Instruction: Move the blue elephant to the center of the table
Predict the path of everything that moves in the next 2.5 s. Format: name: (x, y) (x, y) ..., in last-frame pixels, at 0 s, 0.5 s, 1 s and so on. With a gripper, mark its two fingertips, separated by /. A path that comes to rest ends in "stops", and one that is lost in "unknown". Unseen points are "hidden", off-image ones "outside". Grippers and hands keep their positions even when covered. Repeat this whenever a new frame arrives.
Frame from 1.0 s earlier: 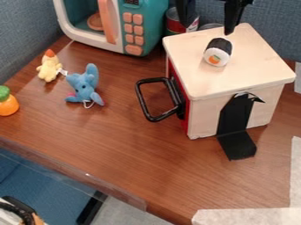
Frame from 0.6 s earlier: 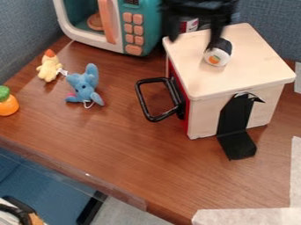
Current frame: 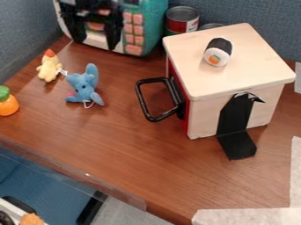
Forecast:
blue plush elephant: (85, 86) (84, 85) (84, 83) (86, 82) (103, 86) (114, 132)
black robot gripper: (79, 43)/(112, 50) (62, 74)/(91, 79) (66, 79)/(84, 82) (72, 84)/(82, 85) (86, 90)/(96, 92) (97, 133)/(108, 135)

